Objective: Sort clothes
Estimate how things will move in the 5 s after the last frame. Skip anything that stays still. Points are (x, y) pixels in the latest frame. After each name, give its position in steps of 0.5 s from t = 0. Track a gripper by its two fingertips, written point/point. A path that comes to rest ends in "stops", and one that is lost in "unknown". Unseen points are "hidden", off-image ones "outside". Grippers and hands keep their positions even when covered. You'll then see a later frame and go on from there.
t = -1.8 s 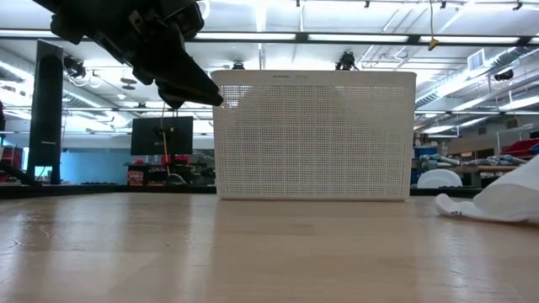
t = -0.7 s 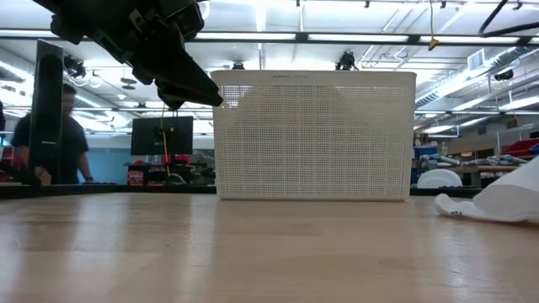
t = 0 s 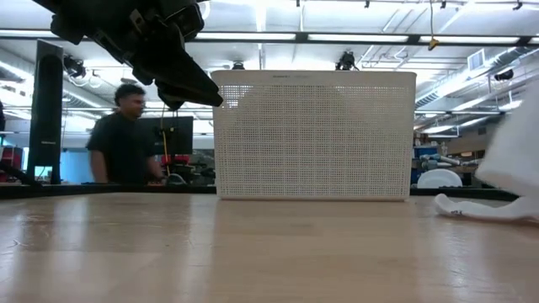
white garment: (526, 141) (437, 92) (364, 59) (315, 50) (319, 77) (328, 99) hidden hidden (338, 104) (337, 109) (337, 109)
robot's right gripper: outside (439, 9)/(439, 9) outside outside (324, 22)/(324, 22) (324, 77)/(324, 77) (331, 111)/(332, 111) (324, 84)/(333, 90) (358, 46)/(367, 55) (389, 52)/(398, 61) (434, 30)/(442, 44)

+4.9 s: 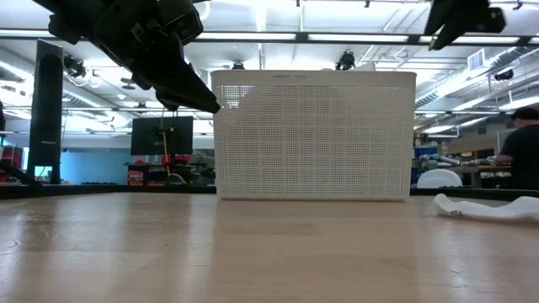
white sock: (495, 209) (495, 209) (495, 209) (495, 209) (502, 210) (519, 194) (449, 113) (379, 31) (352, 40) hidden hidden
patterned ceramic bowl: hidden hidden hidden hidden hidden (6, 187) (42, 189) (79, 191) (86, 191) stops
robot's right gripper: (427, 37)/(435, 50) (487, 33)/(493, 46) outside outside outside outside outside outside (354, 11)/(354, 11) (335, 75)/(335, 75) (329, 113)/(330, 113)

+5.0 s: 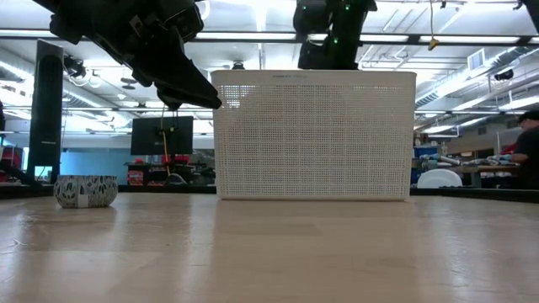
robot's left gripper: (218, 106)/(214, 97) (218, 106)/(214, 97) (218, 106)/(214, 97) (218, 106)/(214, 97) (218, 106)/(214, 97) (218, 105)/(214, 97) (219, 106)/(215, 97) (207, 122)/(202, 117) (188, 146)/(180, 140) (169, 143)/(164, 139) (160, 120)/(154, 114)
robot's right gripper: (329, 113)/(330, 113) (326, 97)/(333, 98) (334, 53)/(342, 57) (342, 6)/(349, 15) outside (396, 20)/(396, 21) (412, 77)/(412, 78) (400, 137)/(400, 137) (408, 163)/(408, 163) (428, 135)/(428, 135) (432, 131)/(431, 133)

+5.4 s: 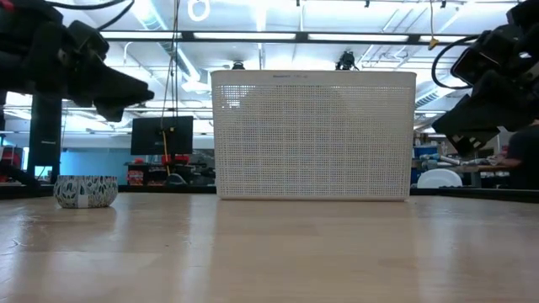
robot's left gripper: (152, 95)/(146, 88) (141, 84)/(134, 75) (140, 86)/(132, 78) (142, 61)/(134, 52) stops
robot's right gripper: (433, 127)/(432, 128) (423, 114)/(422, 115) (417, 115)/(417, 116) (430, 134)/(429, 135) (434, 144)/(434, 145) (432, 140)/(431, 140) stops

